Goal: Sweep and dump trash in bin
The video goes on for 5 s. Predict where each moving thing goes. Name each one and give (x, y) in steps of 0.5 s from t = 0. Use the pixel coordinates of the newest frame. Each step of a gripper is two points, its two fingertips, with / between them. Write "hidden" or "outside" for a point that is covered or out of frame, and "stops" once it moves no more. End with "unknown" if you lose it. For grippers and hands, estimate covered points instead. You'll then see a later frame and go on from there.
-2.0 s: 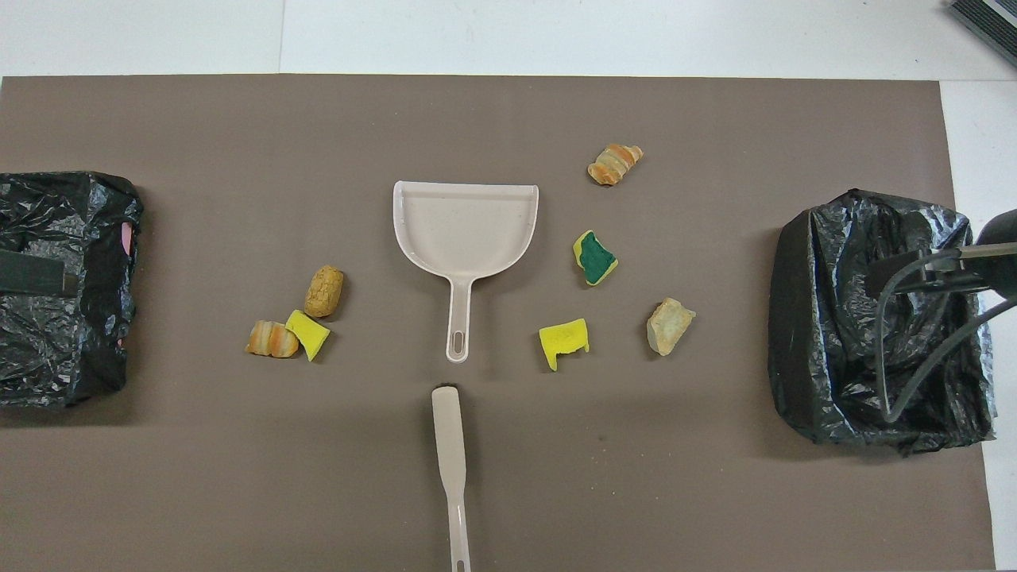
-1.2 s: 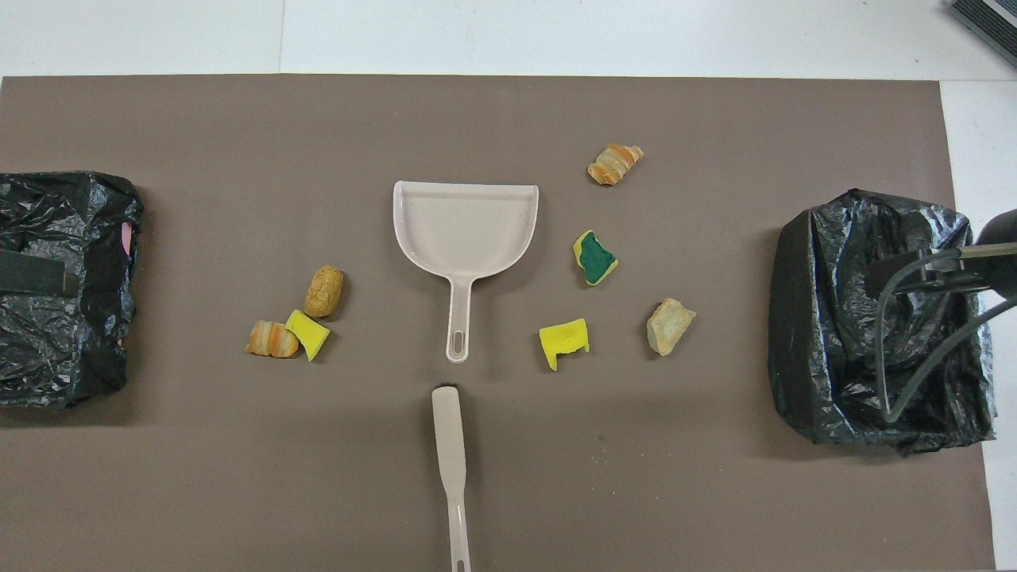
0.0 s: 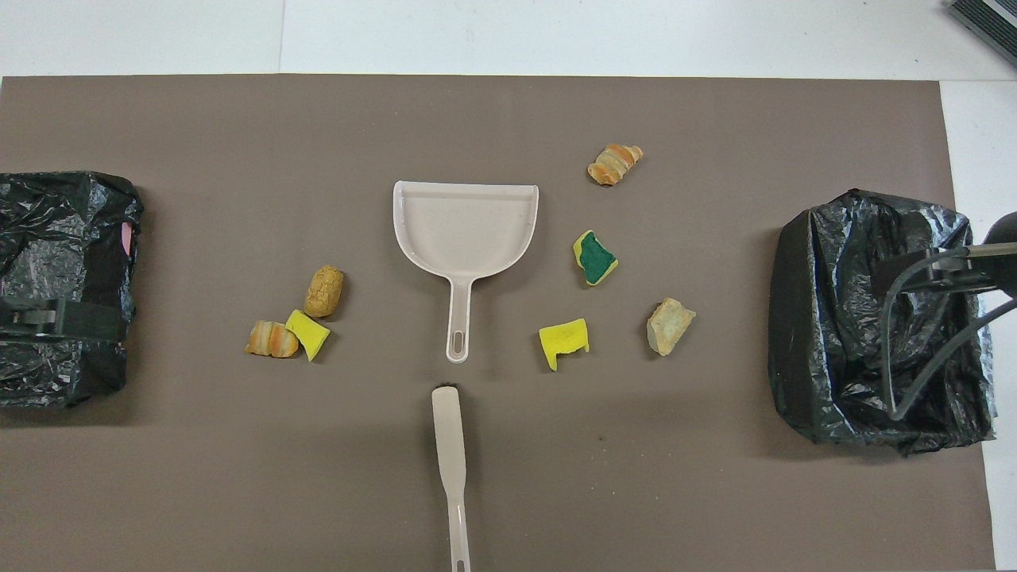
beige hand brush: (453, 475) (453, 475) (453, 475) (453, 475) (453, 475) (451, 476) (431, 473) (398, 467) (318, 439) (221, 368) (168, 329)
robot's left gripper: (116, 330)/(24, 331) (268, 367)/(186, 365) (399, 451)/(323, 454) (466, 506)/(400, 512) (489, 517)/(428, 522) (480, 520)/(437, 523) (447, 533)/(430, 533) (422, 518)/(404, 518) (331, 493)/(310, 494) (231, 420)/(212, 422) (175, 381)/(157, 382)
robot's right gripper: (967, 282)/(878, 284) (951, 279)/(863, 284) (848, 277)/(769, 285) (752, 263)/(681, 268) (652, 263)/(585, 264) (647, 263)/(580, 264) (647, 262)/(580, 263) (622, 264)/(557, 265) (591, 273)/(525, 269) (516, 306)/(453, 297) (487, 316)/(428, 310)

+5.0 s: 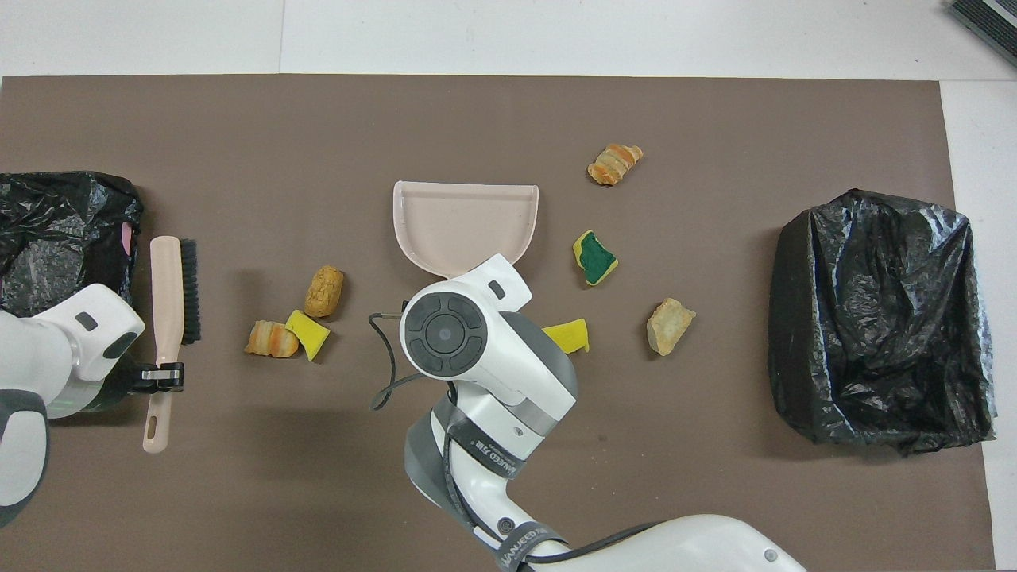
beige dustpan: (464, 238) (464, 236) (464, 231) (461, 204) (470, 225) (463, 288) (468, 297) (475, 304) stops
beige hand brush: (168, 329) (170, 330) (175, 333) (183, 347) (212, 358) (258, 366) (240, 357) (290, 354) (373, 359) (419, 367) (381, 376)
brown oval bread nugget: (324, 291) (324, 291) (324, 291) (324, 291) (325, 291) (332, 289) (332, 289) (339, 289) (394, 290) (435, 293) (432, 294)
yellow sponge piece: (308, 334) (308, 334) (308, 334) (308, 334) (311, 333) (337, 331) (339, 331) (350, 329) (417, 325) (468, 334) (463, 339)
striped croissant piece: (272, 338) (272, 338) (272, 338) (272, 338) (274, 339) (303, 345) (304, 345) (320, 347) (381, 358) (404, 354) hidden
robot's left gripper: (176, 381)/(157, 383) (178, 382)/(159, 383) (178, 383)/(160, 384) (194, 393)/(176, 396) (227, 400)/(209, 403) (278, 407)/(260, 411) (248, 397)/(231, 401) (304, 391)/(287, 393) (394, 405)/(378, 406) (450, 411)/(434, 412) (393, 412)/(376, 416)
robot's right gripper: (488, 316)/(429, 309) (476, 321)/(429, 319) (469, 309)/(450, 309) (493, 281)/(473, 286) (536, 285)/(520, 298) (551, 302)/(544, 322) (556, 295)/(553, 315) stops

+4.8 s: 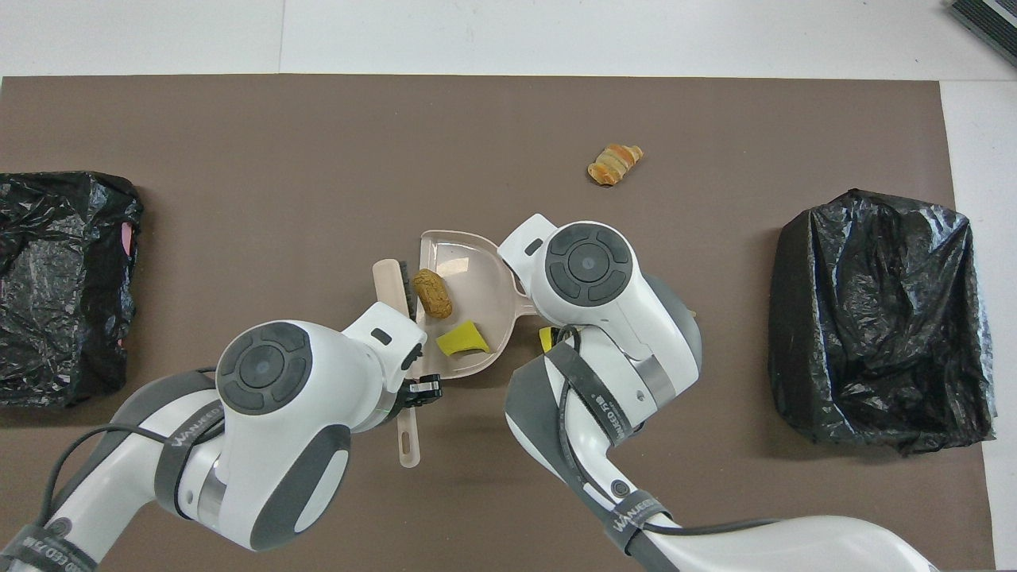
beige dustpan: (474, 305) (474, 306) (474, 308) (474, 308) (472, 298) (472, 286) (492, 275) (527, 272) (605, 267) (717, 263) (846, 292)
beige hand brush: (399, 354) (344, 418) (361, 437) (411, 402) (430, 380) (420, 381) (390, 424) (406, 459) (444, 473) (454, 472) (453, 463)
brown oval bread nugget: (432, 294) (431, 295) (431, 297) (436, 294) (437, 284) (437, 269) (457, 258) (490, 254) (565, 248) (676, 243) (800, 270)
yellow sponge piece: (462, 338) (464, 340) (465, 341) (473, 340) (481, 324) (475, 303) (497, 292) (533, 289) (609, 285) (721, 286) (846, 311)
striped croissant piece: hidden (380, 383) (389, 376) (422, 345) (444, 323) (450, 318) (455, 318) (482, 322) (555, 319) (663, 315) (793, 340)
robot's left gripper: (418, 396)/(401, 399) (344, 462)/(326, 468) (396, 482)/(381, 490) (437, 430)/(421, 436) (456, 417)/(440, 422) (441, 424)/(423, 428) (393, 460)/(374, 464) (417, 506)/(398, 509) (468, 515)/(452, 519) (467, 513)/(451, 514) (466, 504)/(449, 505)
robot's right gripper: (558, 294)/(558, 314) (559, 293)/(558, 313) (557, 291)/(558, 311) (557, 291)/(558, 311) (559, 287)/(559, 307) (559, 281)/(558, 301) (575, 268)/(574, 288) (625, 254)/(625, 275) (703, 250)/(705, 272) (837, 258)/(837, 281) (969, 274)/(972, 298)

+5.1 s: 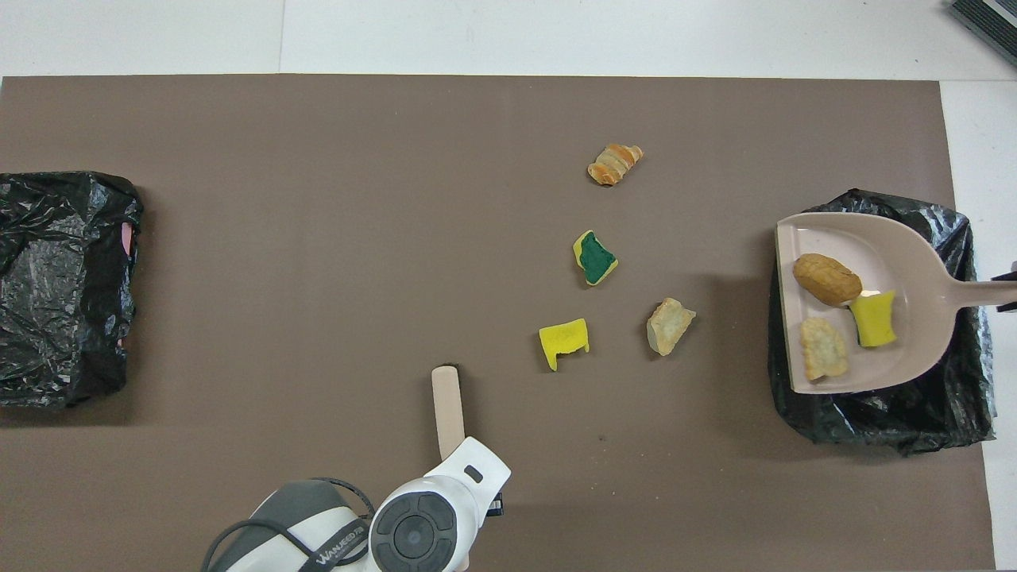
beige dustpan: (876, 300) (979, 321) (998, 319) (991, 321) (994, 317) (1005, 304) (1011, 304) (1006, 308) (1005, 311) (942, 306) (891, 274)
brown oval bread nugget: (828, 278) (932, 300) (946, 299) (878, 315) (837, 325) stops
yellow sponge piece: (874, 318) (986, 337) (1003, 335) (972, 332) (964, 326) (965, 311) (972, 311) (909, 313) (906, 318) hidden hidden
striped croissant piece: (823, 348) (932, 370) (874, 372) (862, 388) stops
robot's left gripper: (467, 501)/(451, 503) (483, 492)/(428, 499) (453, 428)/(392, 442) (369, 344)/(305, 366) (268, 320)/(202, 336) (189, 302)/(116, 313) (133, 296)/(46, 305) (84, 294)/outside (81, 279)/outside (94, 280)/(0, 280) (95, 280)/(2, 280)
robot's right gripper: (1001, 280)/(1005, 304) outside outside outside outside outside outside outside outside outside outside

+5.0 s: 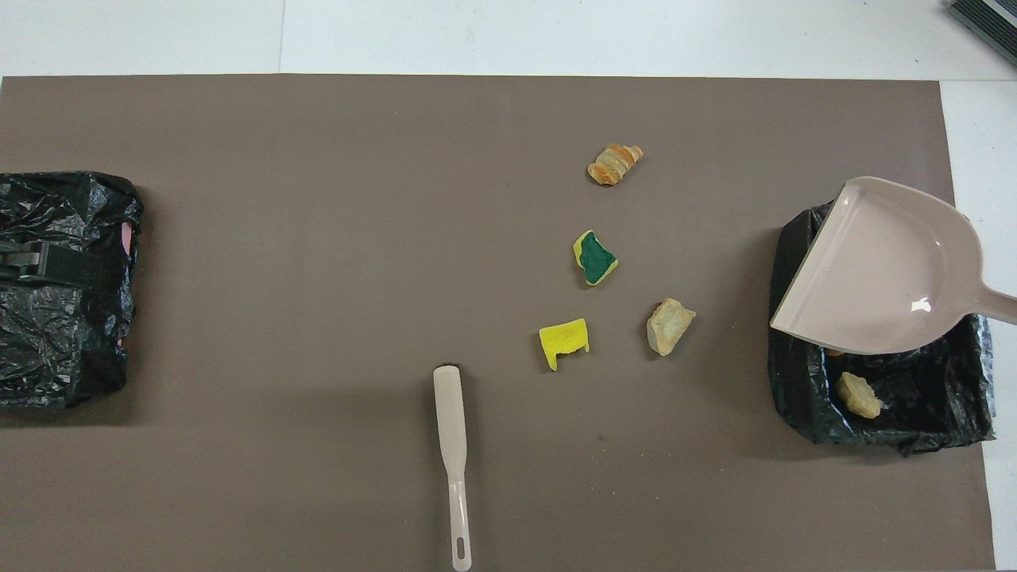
beige dustpan: (893, 276) (854, 241) (752, 220) (648, 205) (536, 212) (459, 215) stops
robot's left gripper: (95, 280)/(2, 280) (96, 267)/(3, 267) (95, 266)/(3, 266) (96, 267)/(3, 267) (94, 267)/(2, 267) (99, 257)/(6, 264) (103, 259)/(10, 262) (104, 260)/(10, 263) (111, 261)/(19, 262) (137, 260)/(46, 259) (271, 233)/(190, 234)
robot's right gripper: outside (965, 307)/(945, 324) (833, 304)/(810, 314) (691, 292)/(667, 295) (531, 294)/(508, 295) (470, 295)/(449, 295) (472, 285)/(452, 285) (478, 280)/(427, 280) (503, 292)/(438, 293) (515, 364)/(446, 366) (510, 439)/(445, 441)

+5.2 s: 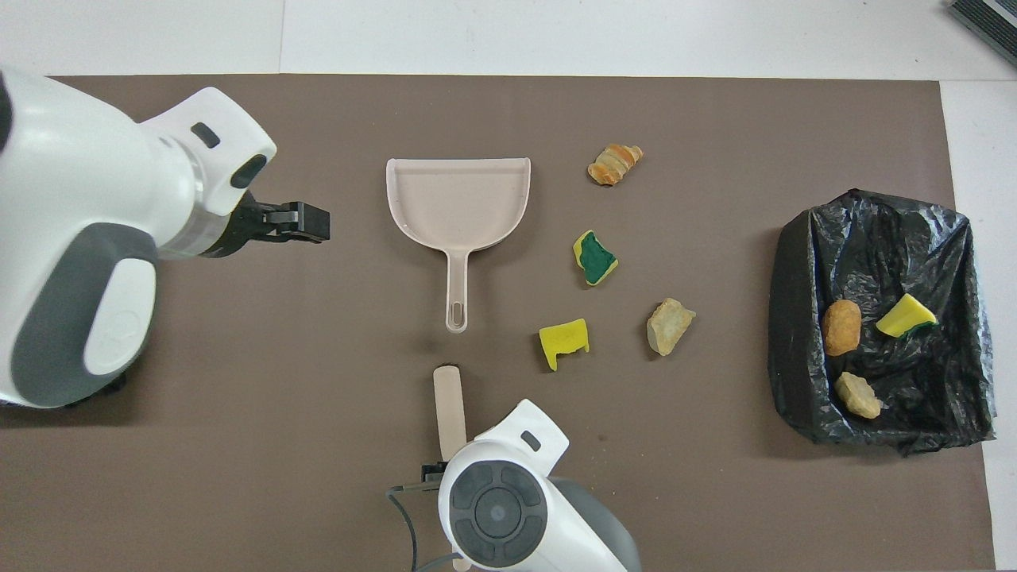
beige dustpan: (458, 213) (458, 213) (458, 213) (458, 213) (458, 213) (455, 210) (409, 174) (350, 202) (344, 246) (360, 290) (369, 316)
beige hand brush: (453, 458) (453, 458) (453, 458) (453, 458) (453, 458) (459, 462) (476, 464) (538, 436) (606, 398) (665, 361) (718, 337)
robot's left gripper: (315, 231)/(236, 233) (439, 249)/(372, 254) (480, 285)/(420, 288) (485, 290)/(427, 294) (472, 293)/(440, 296) (454, 297)/(434, 296) (380, 270)/(359, 264) (253, 275)/(235, 260) (230, 312)/(221, 292) (247, 342)/(240, 322) (261, 362)/(254, 342)
robot's right gripper: (515, 464)/(449, 466) (499, 499)/(433, 502) (493, 489)/(430, 492) (495, 496)/(435, 499) (486, 501)/(437, 504) (471, 509)/(454, 510) (486, 515)/(468, 515) (539, 495)/(521, 492) (612, 442)/(595, 435) (682, 389)/(665, 384) (732, 378)/(715, 378)

